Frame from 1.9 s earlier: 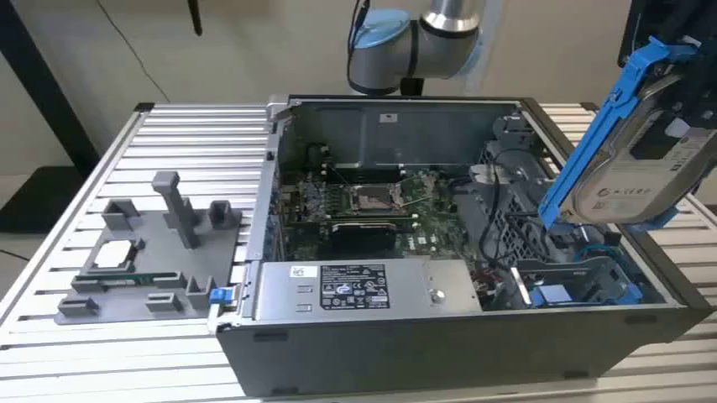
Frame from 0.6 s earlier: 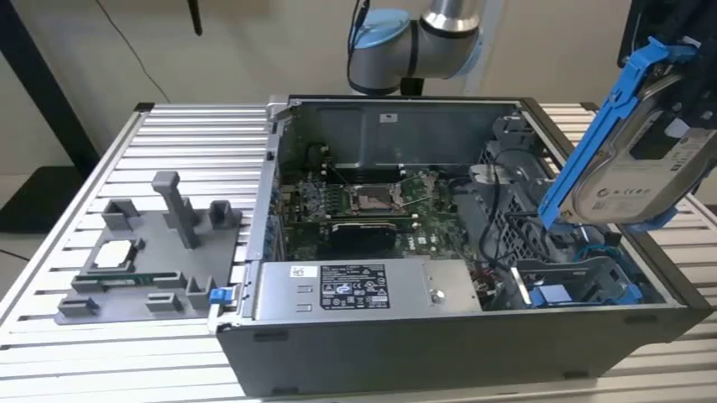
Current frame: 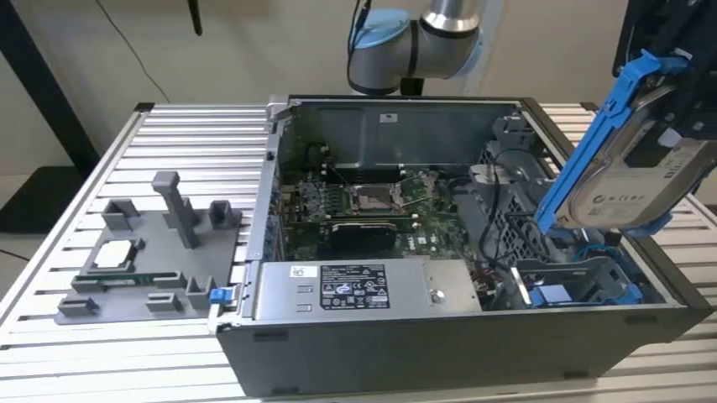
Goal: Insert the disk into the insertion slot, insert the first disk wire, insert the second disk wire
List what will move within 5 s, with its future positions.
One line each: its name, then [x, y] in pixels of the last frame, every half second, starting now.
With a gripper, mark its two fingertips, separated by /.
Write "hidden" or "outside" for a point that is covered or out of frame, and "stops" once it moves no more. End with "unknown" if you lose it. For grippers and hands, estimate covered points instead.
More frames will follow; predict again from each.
hard disk in blue caddy: [643, 152] [637, 163] [633, 171] [629, 179] [628, 181] [627, 182] [626, 183] [625, 185] [622, 189] [618, 197] [615, 201]
gripper: [626, 154]/[626, 154] [620, 163]/[620, 163] [615, 172]/[615, 172] [612, 178]/[612, 178] [610, 181]/[610, 181] [609, 182]/[609, 182] [609, 182]/[609, 182] [609, 183]/[609, 183] [606, 188]/[606, 188] [603, 193]/[603, 193] [601, 198]/[601, 198]

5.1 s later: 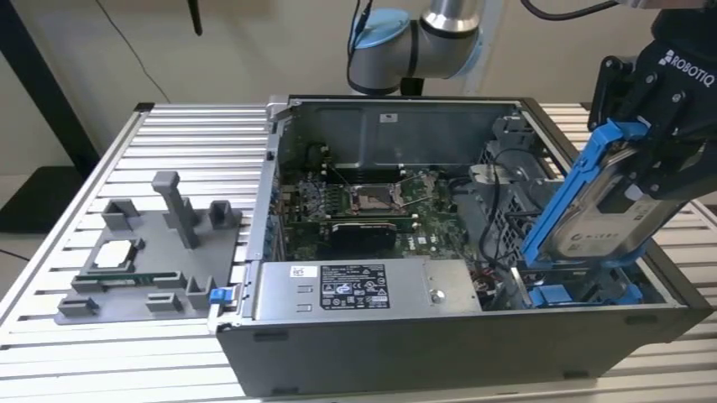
hard disk in blue caddy: [615, 201] [613, 205] [612, 206] [612, 207] [610, 211] [608, 214] [605, 218] [603, 221] [600, 225] [596, 230] [592, 235]
gripper: [601, 199]/[601, 199] [600, 203]/[600, 203] [599, 205]/[599, 205] [599, 205]/[599, 205] [599, 205]/[599, 205] [598, 209]/[598, 209] [596, 215]/[596, 215] [595, 220]/[595, 220] [593, 224]/[593, 224] [587, 228]/[587, 228] [581, 232]/[581, 232]

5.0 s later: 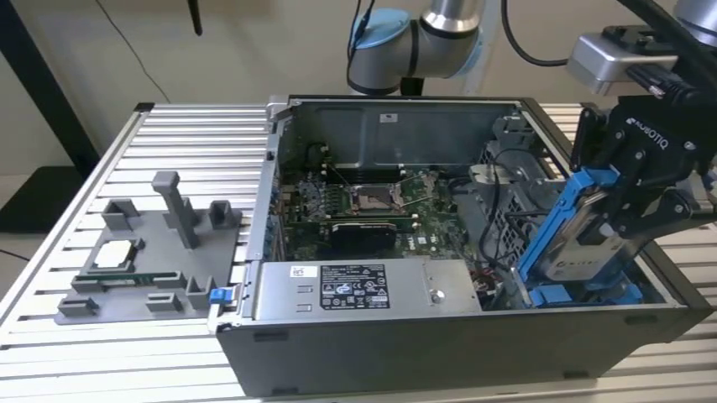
hard disk in blue caddy: [592, 235] [572, 271] [560, 293] stops
gripper: [581, 232]/[581, 232] [564, 193]/[612, 261] [569, 181]/[619, 248] [560, 172]/[606, 234] [553, 175]/[597, 237] [547, 181]/[591, 243] [560, 219]/[560, 219] stops

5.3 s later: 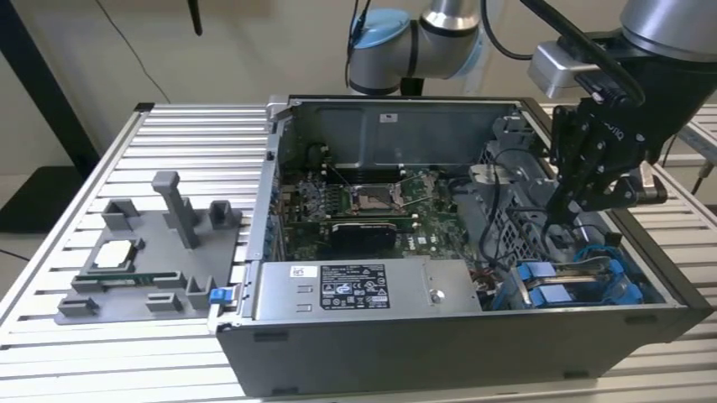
black disk cable: [540, 212] [543, 214] [545, 216] [548, 218] [551, 220] [556, 221] [561, 223] [563, 224] stops
gripper: [559, 215]/[559, 215] [563, 217]/[563, 217] [566, 222]/[566, 222] [572, 228]/[572, 228] [578, 233]/[578, 233] [584, 239]/[584, 239] [591, 244]/[591, 244] [593, 247]/[593, 247] [593, 247]/[593, 247] [592, 250]/[592, 250] [592, 253]/[592, 253]

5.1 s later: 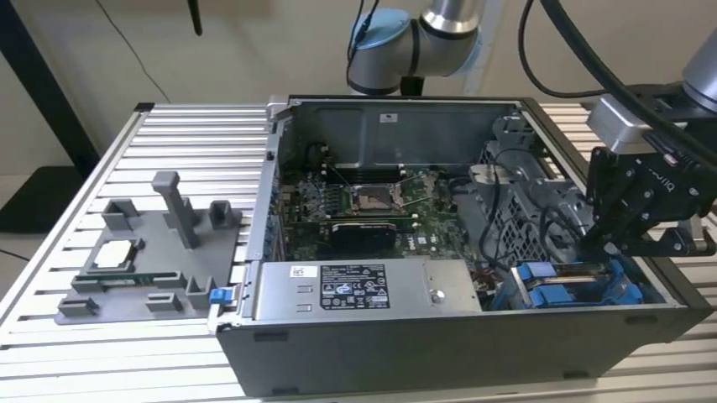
gripper: [593, 254]/[593, 254] [594, 256]/[594, 256] [595, 258]/[595, 258] [596, 259]/[596, 259] [596, 260]/[596, 260] [595, 260]/[595, 260] [595, 259]/[595, 259] [593, 261]/[593, 261] [580, 223]/[622, 290] [583, 219]/[626, 286] [587, 213]/[632, 280]

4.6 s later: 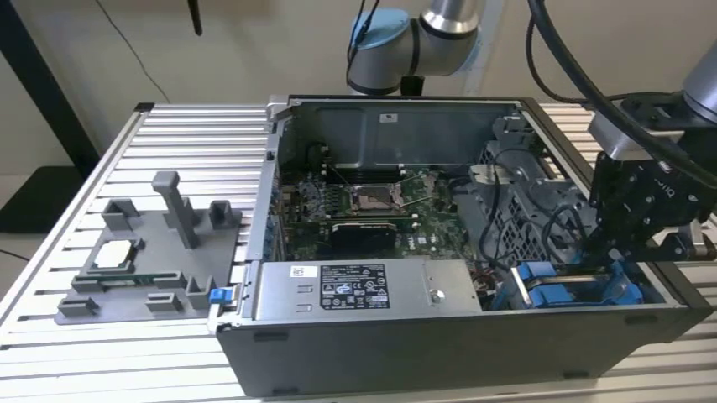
gripper: [583, 218]/[627, 285] [588, 211]/[633, 278] [594, 200]/[642, 268] [596, 199]/[645, 267] [589, 200]/[636, 268] [584, 200]/[630, 268] [588, 200]/[636, 267] [597, 199]/[647, 267] [601, 201]/[652, 268] [603, 203]/[655, 270] [604, 205]/[657, 272]

